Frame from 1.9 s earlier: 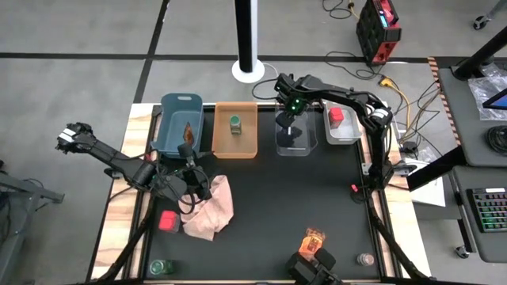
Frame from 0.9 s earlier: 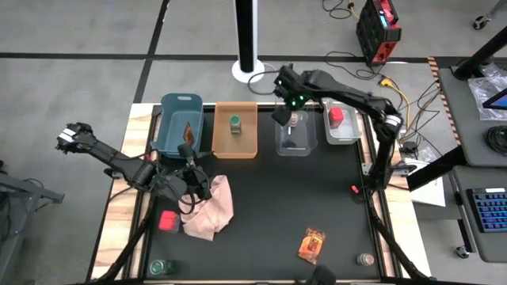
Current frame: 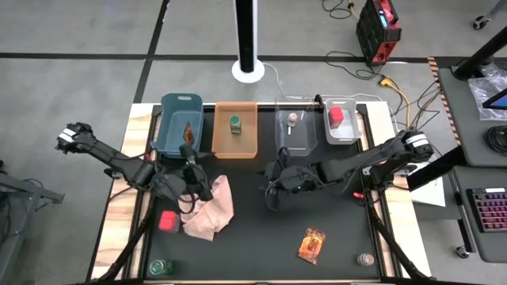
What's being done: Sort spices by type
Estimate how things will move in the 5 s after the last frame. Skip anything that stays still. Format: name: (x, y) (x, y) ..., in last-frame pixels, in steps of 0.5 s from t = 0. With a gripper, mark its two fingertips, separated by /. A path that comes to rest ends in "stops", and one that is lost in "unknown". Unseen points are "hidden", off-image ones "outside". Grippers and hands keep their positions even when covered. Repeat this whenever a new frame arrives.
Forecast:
left gripper: (215, 153)/(215, 156) (224, 154)/(230, 174) (210, 145)/(218, 164) (203, 141)/(212, 158) (205, 143)/(214, 162) (211, 147)/(220, 166) (211, 145)/(221, 164) (211, 142)/(220, 161) (208, 131)/(220, 146) (211, 132)/(222, 146) (212, 134)/(224, 149)
right gripper: (258, 188)/(257, 173) (256, 183)/(257, 171) (267, 173)/(269, 162) (272, 170)/(275, 158) (274, 181)/(277, 165) (280, 196)/(283, 176) (288, 213)/(292, 193) (298, 230)/(306, 218) (299, 228)/(314, 226) (300, 229)/(317, 227) (304, 234)/(321, 239)

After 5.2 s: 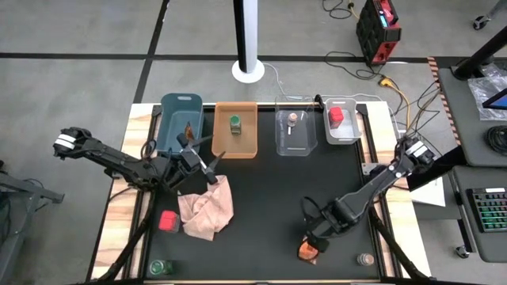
orange spice packet: (311, 245) (311, 245) (311, 245) (311, 245) (311, 245) (311, 245) (310, 247) (309, 247) (311, 241) (311, 242) (307, 227)
left gripper: (213, 135)/(225, 151) (213, 132)/(226, 148) (210, 123)/(225, 138) (202, 109)/(214, 127) (201, 116)/(208, 138) (215, 158)/(224, 177) (215, 166)/(224, 184) (219, 170)/(226, 188) (221, 170)/(228, 188) (225, 173)/(232, 193) (232, 176)/(238, 198)
right gripper: (307, 238)/(323, 247) (307, 236)/(322, 244) (308, 236)/(322, 244) (310, 236)/(323, 244) (310, 237)/(323, 244) (309, 238)/(321, 246) (308, 239)/(320, 246) (307, 240)/(317, 246) (308, 237)/(316, 242) (306, 241)/(313, 244) (304, 224)/(308, 227)

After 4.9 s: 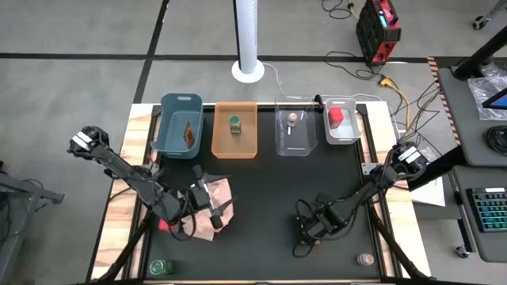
orange spice packet: (312, 234) (286, 196) (268, 186) (263, 182) (261, 176) (260, 175) (260, 174) (259, 171) (259, 172) (258, 176) (257, 180)
left gripper: (231, 176)/(237, 198) (234, 177)/(244, 196) (231, 182)/(236, 204) (237, 182)/(238, 205) (235, 176)/(239, 198) (231, 175)/(237, 197) (229, 170)/(232, 190) (227, 172)/(232, 192) (230, 173)/(235, 193) (237, 172)/(241, 192) (243, 171)/(246, 191)
right gripper: (307, 233)/(313, 236) (288, 188)/(291, 192) (272, 174)/(274, 178) (264, 170)/(266, 174) (266, 168)/(267, 173) (265, 174)/(268, 178) (261, 175)/(264, 179) (260, 175)/(263, 178) (259, 177)/(262, 179) (259, 181)/(263, 181) (260, 185)/(263, 183)

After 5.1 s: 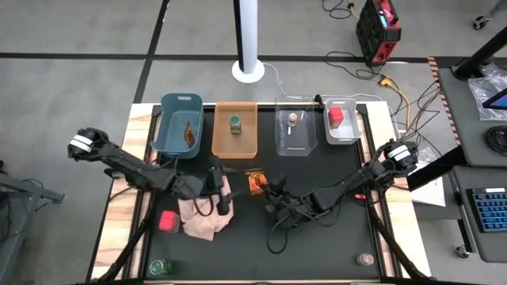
orange spice packet: (257, 181) (257, 182) (255, 184) (253, 178) (248, 181) (244, 184) (244, 180) (246, 172) (247, 171) (247, 171) (251, 179)
left gripper: (245, 171)/(247, 191) (248, 162)/(250, 179) (259, 169)/(253, 180) (255, 166)/(253, 173) (251, 170)/(250, 177) (248, 174)/(246, 181) (248, 174)/(246, 180) (232, 167)/(232, 174) (218, 164)/(220, 173) (204, 162)/(210, 174) (207, 171)/(213, 179)
right gripper: (260, 185)/(263, 184) (260, 186)/(263, 184) (257, 188)/(261, 185) (261, 190)/(266, 182) (258, 189)/(262, 182) (256, 189)/(258, 182) (251, 181)/(252, 176) (252, 173)/(253, 169) (254, 172)/(255, 169) (256, 173)/(256, 169) (257, 180)/(257, 176)

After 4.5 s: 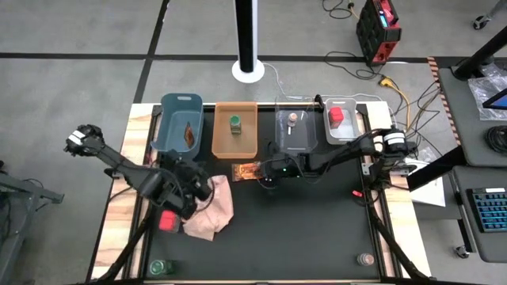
orange spice packet: (247, 171) (251, 179) (254, 187) (256, 193) (256, 197) (256, 200) stops
left gripper: (204, 162)/(210, 174) (207, 171)/(213, 179) (210, 180)/(216, 183) (213, 186)/(218, 187) (217, 190)/(221, 192) (224, 193)/(227, 199) (231, 188)/(234, 203) (247, 190)/(246, 210) (252, 191)/(250, 212) (254, 193)/(252, 211) (256, 195)/(254, 209)
right gripper: (256, 173)/(256, 169) (257, 180)/(257, 176) (259, 187)/(259, 183) (262, 192)/(262, 187) (267, 199)/(267, 187) (271, 201)/(273, 182) (278, 190)/(281, 172) (282, 188)/(283, 169) stops

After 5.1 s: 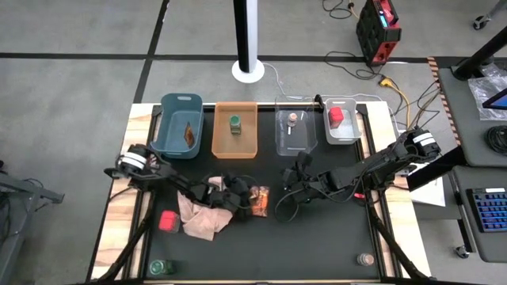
orange spice packet: (258, 201) (258, 200) (257, 199) (253, 198) (247, 190) (237, 179) (233, 176) (236, 178) (239, 180) (241, 180) (243, 177)
left gripper: (257, 196)/(254, 208) (257, 196)/(254, 205) (256, 195)/(254, 201) (251, 192)/(250, 198) (245, 183)/(243, 188) (235, 170)/(234, 174) (231, 167)/(231, 172) (233, 170)/(233, 175) (235, 173)/(235, 178) (237, 175)/(238, 179) (240, 175)/(242, 178)
right gripper: (282, 188)/(284, 169) (282, 188)/(284, 169) (282, 188)/(284, 170) (284, 189)/(287, 172) (285, 190)/(289, 175) (285, 192)/(290, 178) (282, 192)/(286, 178) (274, 189)/(277, 178) (267, 187)/(267, 179) (258, 187)/(259, 178) (249, 190)/(252, 175)

